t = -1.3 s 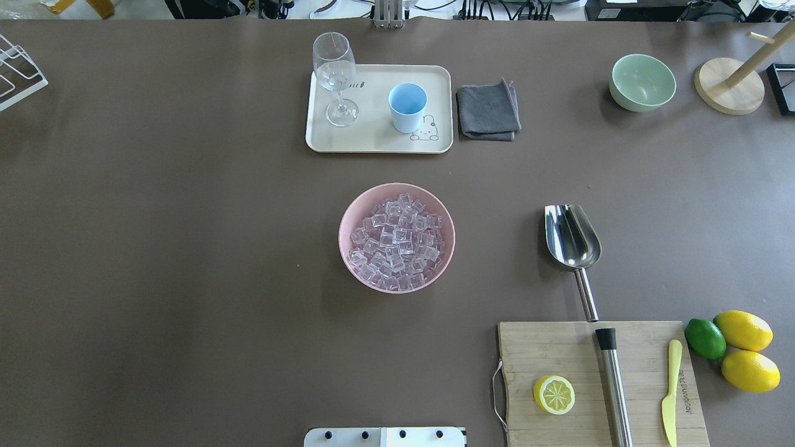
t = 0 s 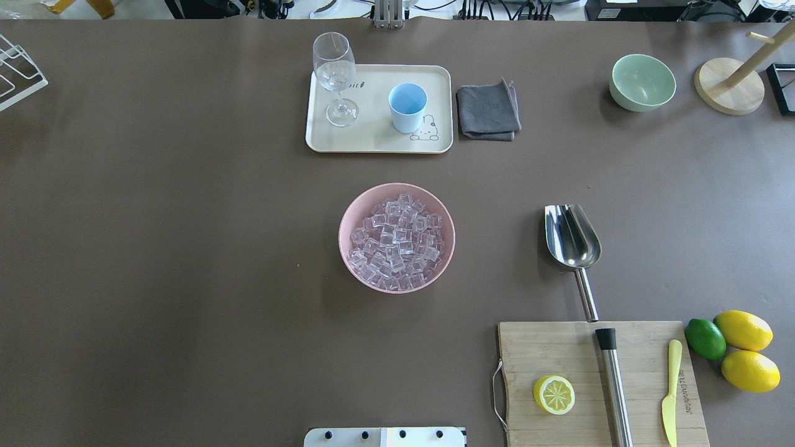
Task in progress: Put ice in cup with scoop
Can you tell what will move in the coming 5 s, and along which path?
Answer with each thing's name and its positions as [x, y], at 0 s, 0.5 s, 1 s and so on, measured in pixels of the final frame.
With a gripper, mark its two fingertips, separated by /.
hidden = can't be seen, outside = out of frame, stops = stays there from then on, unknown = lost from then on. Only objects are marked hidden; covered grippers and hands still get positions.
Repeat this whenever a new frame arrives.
robot's left gripper: outside outside outside outside outside outside outside/[11, 224] [46, 210]/[64, 240] [77, 204]/[92, 238] [98, 204]/[111, 239] [122, 208]/[134, 245]
robot's right gripper: outside outside [794, 179]/outside [643, 221]/[694, 215] [582, 279]/[631, 274] [570, 291]/[618, 286] [561, 304]/[608, 300] [564, 308]/[605, 306] [564, 309]/[603, 307] [573, 311]/[585, 310] [582, 302]/[593, 301]

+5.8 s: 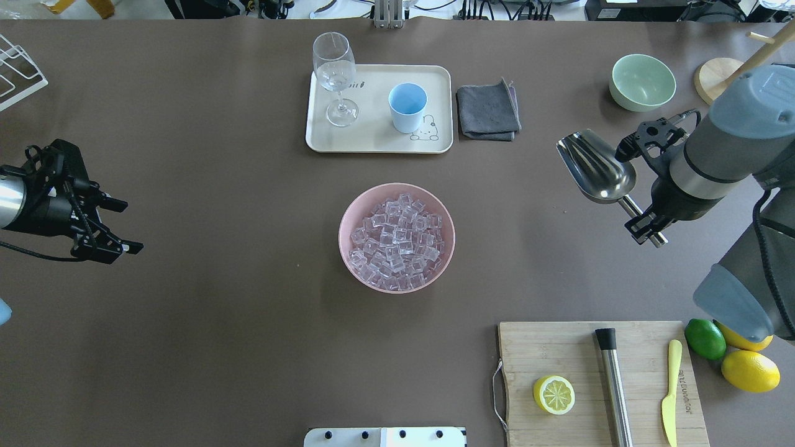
metal scoop: [606, 179] [602, 186] [581, 193] hidden hidden [494, 225] [467, 233] [461, 234] [460, 237] [456, 242] [447, 246]
robot's left gripper: [138, 207]/[151, 245] [191, 212]/[207, 256] [216, 234]/[230, 279] [240, 226]/[254, 270] [257, 218]/[271, 261] [266, 211]/[281, 253] [278, 210]/[293, 252] [291, 228]/[304, 271] [304, 239]/[316, 283] [311, 240]/[324, 283] [313, 239]/[325, 282]
robot's right gripper: [642, 236]/[651, 230] [655, 239]/[662, 230] [645, 231]/[650, 220] [633, 241]/[637, 229] [597, 270]/[602, 258] [554, 274]/[560, 262] [538, 271]/[544, 258] [534, 269]/[540, 257] [533, 274]/[539, 262] [525, 279]/[531, 267] [514, 278]/[520, 266]

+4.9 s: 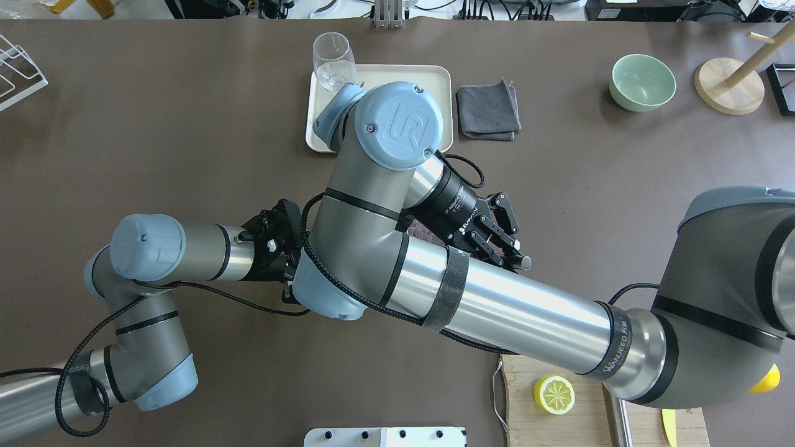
metal scoop: [448, 246] [439, 246] [435, 249] [431, 252] [429, 255] [426, 257] [424, 260] [424, 262] [425, 263] [426, 264] [435, 250]
clear ice cube: hidden hidden hidden [347, 216] hidden hidden hidden hidden [307, 250] stops
clear ice cube: hidden hidden hidden [337, 257] hidden hidden hidden hidden [301, 291] stops
robot's right gripper: [516, 278]/[522, 267] [506, 275]/[512, 264] [499, 272]/[505, 261] [501, 278]/[506, 267] [504, 284]/[508, 272] [501, 283]/[504, 272] stops

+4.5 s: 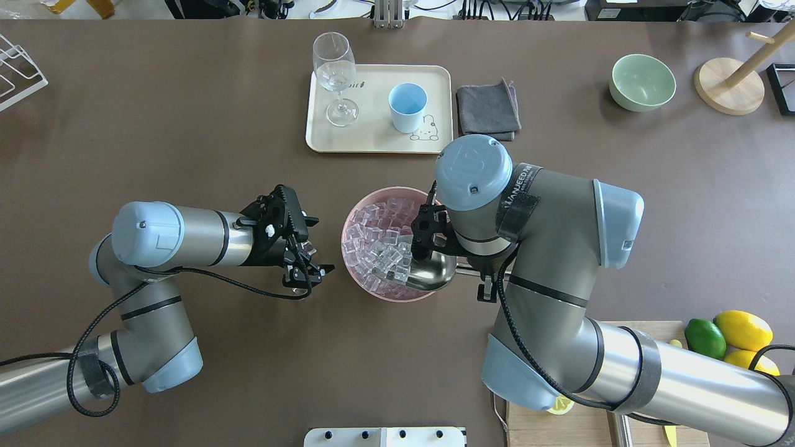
metal scoop: [426, 264] [435, 250] [444, 235] [445, 212] [456, 184] [472, 155] [481, 135] [474, 147] [459, 145] [447, 136] [436, 125]
robot's left gripper: [313, 225]/[326, 267] [311, 226]/[324, 268] [311, 226]/[324, 268] [311, 227]/[324, 268] [310, 227]/[323, 269] [281, 219]/[294, 262] [210, 224]/[224, 269] [101, 222]/[115, 264] outside/[16, 259] outside outside
robot's right gripper: [496, 286]/[497, 274] [500, 282]/[501, 271] [514, 267]/[516, 256] [509, 253]/[512, 242] [510, 235]/[515, 225] [516, 217]/[523, 209] [509, 202]/[518, 195] [507, 213]/[515, 207] [494, 214]/[504, 208] [460, 193]/[471, 190] [442, 172]/[453, 171]

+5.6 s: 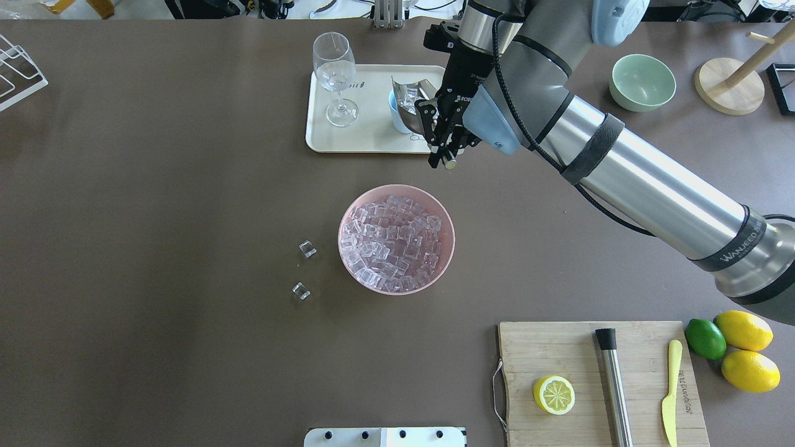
metal scoop: [424, 113] [420, 117] [420, 118] [422, 115] [422, 115] [422, 117] [421, 117] [421, 117] [420, 117] [426, 119] [456, 116]
robot's right gripper: [433, 166]/[444, 167] [424, 165]/[435, 168] [424, 166]/[435, 169] [427, 159]/[438, 163] [427, 160]/[437, 164] [427, 160]/[438, 165] [425, 160]/[435, 164] [425, 159]/[435, 164] [424, 159]/[434, 164] [431, 163]/[441, 168] [465, 175]/[475, 175]

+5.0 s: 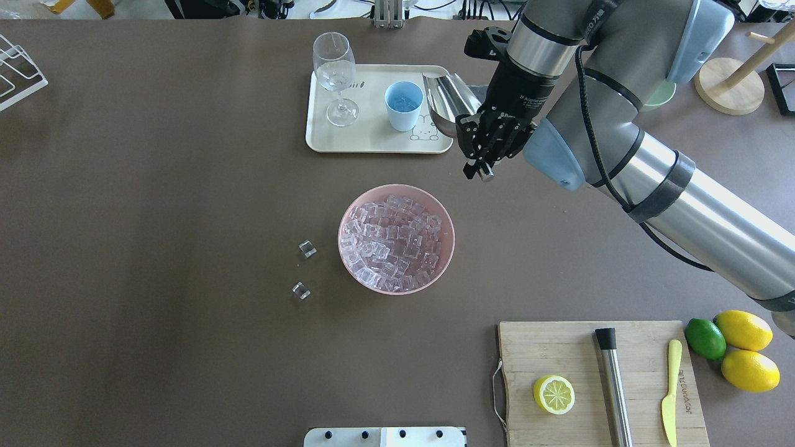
metal scoop: [458, 115] [523, 157] [568, 191] [583, 215] [584, 225] [580, 231] stops
robot's right gripper: [468, 177]/[479, 176] [515, 211]/[526, 211] [583, 254]/[595, 254] [586, 277]/[597, 277] [580, 288]/[591, 288] [579, 291]/[589, 291] [569, 293]/[596, 293] [558, 293]/[604, 292] [565, 274]/[612, 274] [601, 248]/[646, 242] [683, 231]/[728, 221]

